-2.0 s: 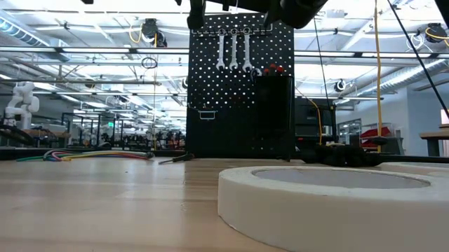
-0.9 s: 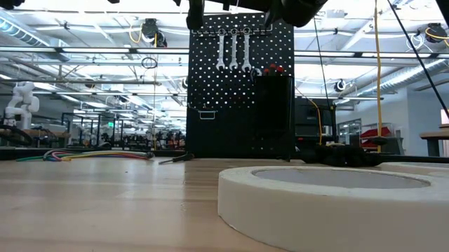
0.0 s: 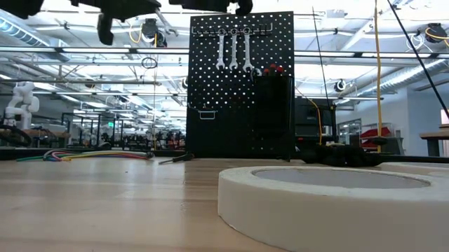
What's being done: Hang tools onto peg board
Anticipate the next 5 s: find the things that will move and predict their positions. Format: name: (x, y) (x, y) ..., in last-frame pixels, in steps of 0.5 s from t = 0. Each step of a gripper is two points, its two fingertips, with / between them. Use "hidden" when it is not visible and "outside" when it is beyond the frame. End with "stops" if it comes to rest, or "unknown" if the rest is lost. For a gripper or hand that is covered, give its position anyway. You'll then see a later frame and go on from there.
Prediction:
silver combination wrench: (161, 14) hidden hidden hidden (189, 1) hidden hidden hidden hidden hidden hidden
robot's left gripper: (161, 7)/(161, 6) (184, 7)/(184, 6) (196, 5)/(197, 4) (199, 5)/(200, 1) outside outside outside outside outside outside outside
robot's right gripper: (173, 1)/(184, 5) (178, 17)/(189, 18) (194, 28)/(204, 27) (196, 26)/(199, 26) (188, 18)/(190, 20) outside outside outside outside outside (171, 19)/(172, 33)

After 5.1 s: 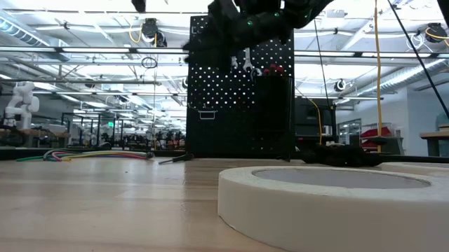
silver combination wrench: hidden (199, 21) (203, 38) (205, 39) (206, 40) (206, 41) (206, 44) (206, 47) (209, 50) stops
robot's left gripper: outside (204, 20)/(204, 20) (206, 35)/(206, 35) (207, 36)/(207, 36) (209, 37)/(209, 37) (208, 39)/(208, 39) (210, 45)/(210, 45) (208, 45)/(208, 45) (206, 56)/(207, 54) (199, 74)/(201, 69) (181, 46)/(180, 39)
robot's right gripper: (181, 44)/(182, 55) (224, 16)/(226, 25) outside/(276, 3) outside/(283, 1) outside/(283, 2) outside/(283, 2) outside/(283, 2) outside/(283, 2) outside/(283, 2) (280, 4)/(286, 7) (292, 15)/(292, 22)

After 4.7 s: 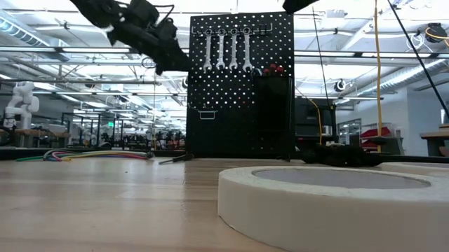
black and red screwdriver: (177, 159) (177, 159) (177, 159) (177, 159) (177, 159) (177, 159) (177, 159) (177, 159) (178, 159) (183, 160) (196, 135)
robot's left gripper: (193, 70)/(195, 65) (170, 23)/(165, 14) (153, 3)/outside outside (157, 2)/outside (158, 0)/outside (167, 100)/(173, 93) (182, 136)/(190, 133) (179, 153)/(189, 153) (178, 171)/(183, 172) (188, 167)/(189, 167)
robot's right gripper: (284, 9)/(287, 13) (323, 15)/(321, 29) (388, 82)/(384, 92) (302, 100)/(299, 118) (297, 144)/(291, 147) (325, 197)/(312, 190) (300, 114)/(291, 124) (268, 55)/(267, 62) (287, 63)/(285, 70) stops

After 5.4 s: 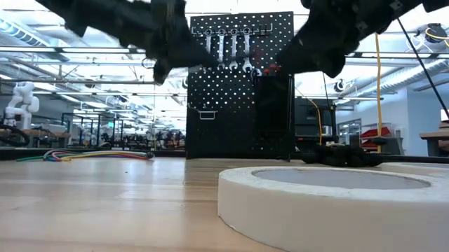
black and red screwdriver: (226, 58) (217, 2) hidden hidden hidden (274, 31) (273, 46) (271, 69) (270, 82) (270, 88) (270, 88)
robot's left gripper: (217, 68)/(217, 67) outside outside outside (215, 17)/(214, 9) (192, 39)/(193, 35) (192, 40)/(193, 36) (192, 41)/(192, 37) (192, 28)/(191, 22) (176, 25)/(166, 16) (156, 25)/(138, 9)
robot's right gripper: (276, 61)/(278, 72) outside outside outside outside outside/(285, 0) (270, 25)/(271, 26) (268, 45)/(272, 47) (266, 8)/(273, 19) outside/(274, 4) (285, 42)/(285, 83)

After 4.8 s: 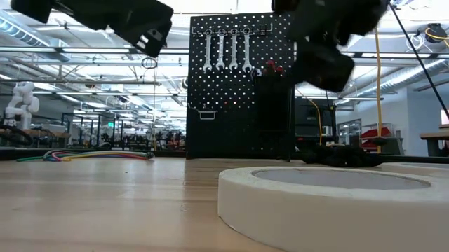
masking tape roll: hidden hidden hidden hidden hidden hidden (423, 13) (325, 48) (287, 76) (266, 88) (233, 81)
robot's left gripper: (169, 15)/(154, 1) (156, 9)/outside outside outside outside (188, 13)/outside (216, 19)/outside (245, 48)/(253, 12) (257, 71)/(269, 37) (256, 84)/(262, 72) (220, 73)/(220, 69)
robot's right gripper: (287, 36)/(284, 77) (401, 66)/(393, 85) outside outside outside outside (448, 41)/(448, 46) (312, 70)/(314, 72) (292, 84)/(294, 85) (278, 88)/(280, 88) (277, 42)/(280, 49)

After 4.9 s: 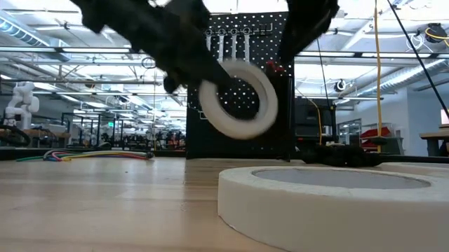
masking tape roll: (238, 99) (211, 8) (206, 12) (185, 39) (184, 47) (181, 57) (166, 78) (180, 93) (193, 108) (203, 120) (202, 120)
robot's left gripper: (229, 90)/(231, 85) (197, 3)/outside (193, 5)/outside (195, 13)/outside (188, 20)/(181, 13) (178, 36)/(175, 33) (169, 60)/(167, 59) (189, 83)/(187, 82) (195, 98)/(194, 97) (197, 102)/(196, 101) (191, 77)/(192, 76)
robot's right gripper: (280, 58)/(284, 64) outside/(228, 8) (231, 3)/(231, 10) (210, 30)/(211, 36) (209, 33)/(210, 39) (220, 33)/(220, 46) (243, 53)/(245, 66) (243, 59)/(244, 69) (242, 61)/(244, 71) (242, 56)/(243, 69) (254, 71)/(256, 86)

